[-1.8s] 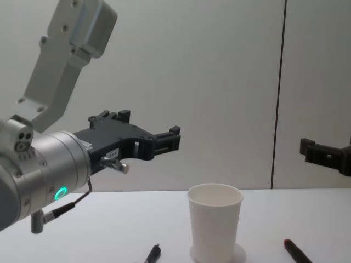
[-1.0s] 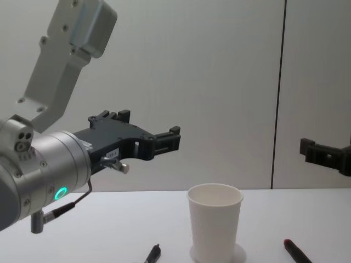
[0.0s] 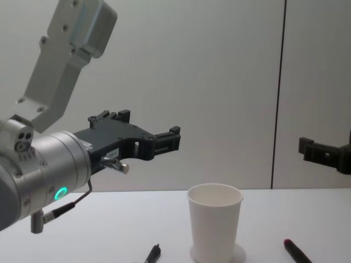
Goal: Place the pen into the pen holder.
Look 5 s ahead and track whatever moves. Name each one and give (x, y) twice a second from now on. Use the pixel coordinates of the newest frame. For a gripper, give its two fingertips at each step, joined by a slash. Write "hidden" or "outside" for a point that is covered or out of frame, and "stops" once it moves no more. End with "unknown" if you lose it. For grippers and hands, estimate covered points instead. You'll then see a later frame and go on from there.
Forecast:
black marker with red ends: (303, 259) (303, 259) (303, 259) (303, 259) (303, 259) (303, 259) (303, 259) (304, 260) (301, 260) (296, 252) (294, 216)
right gripper: (303, 142)/(350, 137) (302, 160)/(350, 156) (305, 192)/(350, 188) (305, 219)/(350, 215) (294, 230)/(341, 227) (278, 239)/(324, 235) (269, 245)/(312, 240) (276, 250)/(304, 247) (280, 249)/(297, 247) (277, 235)/(290, 232) (271, 188)/(283, 187)

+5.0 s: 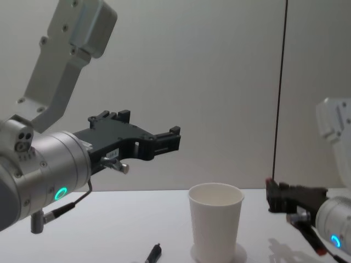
black marker with red ends: (294, 216) (292, 174) (284, 142) (264, 143) (243, 143) (229, 142) (217, 144) (209, 176) (209, 207) (212, 215) (213, 215)
right gripper: (271, 188)/(283, 187) (269, 145)/(281, 142) (262, 110)/(275, 106) (243, 111)/(256, 107) (224, 112)/(236, 108) (210, 112)/(222, 108) (198, 114)/(210, 111) (191, 117)/(205, 114) (185, 118)/(212, 115) (186, 117)/(221, 113) (204, 111)/(242, 109)

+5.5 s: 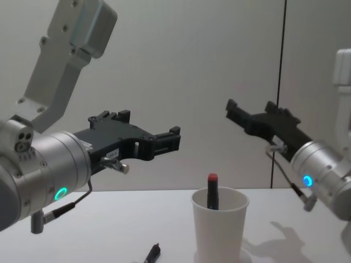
left gripper: (126, 113)/(175, 130) (126, 113)/(175, 130) (126, 113)/(175, 130) (126, 113)/(175, 130) (126, 113)/(175, 130) (126, 113)/(175, 130) (126, 113)/(175, 130) (124, 121)/(174, 137) (122, 130)/(171, 146) (119, 151)/(168, 167) (118, 181)/(166, 196)
right gripper: (231, 103)/(271, 105) (257, 101)/(299, 104) (284, 116)/(329, 117) (313, 135)/(349, 135) (341, 148)/(350, 148) (350, 155)/(350, 155) outside outside outside outside outside

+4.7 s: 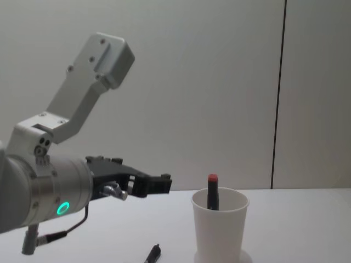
black click pen: (149, 262) (149, 262) (149, 262) (149, 262) (149, 262) (149, 262) (149, 262) (150, 262) (148, 262) (133, 254) (116, 212)
left gripper: (118, 162)/(166, 179) (117, 194)/(166, 208) (120, 214)/(168, 226) (118, 230)/(165, 242) (114, 249)/(161, 259) (110, 262)/(153, 262) (115, 262)/(146, 262) (120, 262)/(139, 262) (122, 262)/(131, 262) (113, 256)/(122, 257) (106, 218)/(116, 222)

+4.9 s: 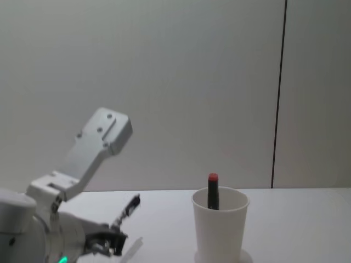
black click pen: (118, 222) (113, 172) (123, 124) (151, 78) (194, 43) (222, 24) (226, 21) (230, 18) (234, 15) stops
left gripper: (108, 229)/(118, 232) (102, 177)/(112, 181) (110, 131)/(120, 134) (135, 89)/(146, 93) (175, 58)/(186, 62) (201, 41)/(213, 46) (205, 38)/(217, 43) (209, 35)/(221, 41) (213, 33)/(225, 38) stops
right gripper: outside outside outside outside outside outside outside outside (301, 58)/(335, 67) (283, 22)/(318, 37) (267, 0)/(304, 13)

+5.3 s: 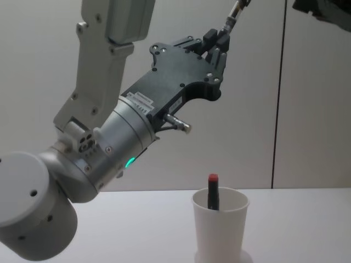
black click pen: (234, 15) (234, 15) (234, 15) (234, 15) (233, 13) (232, 12) (232, 10) (244, 17) (262, 33) (274, 55) (280, 75)
left gripper: (213, 33)/(225, 38) (213, 33)/(225, 38) (213, 33)/(225, 38) (213, 33)/(225, 38) (211, 31)/(229, 39) (207, 28)/(235, 40) (197, 23)/(247, 45) (193, 22)/(250, 48) stops
right gripper: (261, 0)/(296, 4) (253, 0)/(283, 0) (250, 0)/(274, 0) (248, 0)/(262, 0) (248, 0)/(256, 0) (247, 0)/(253, 0) (247, 0)/(253, 0) (256, 0)/(262, 0) (272, 2)/(278, 3) (282, 13)/(289, 17) (284, 37)/(290, 41)

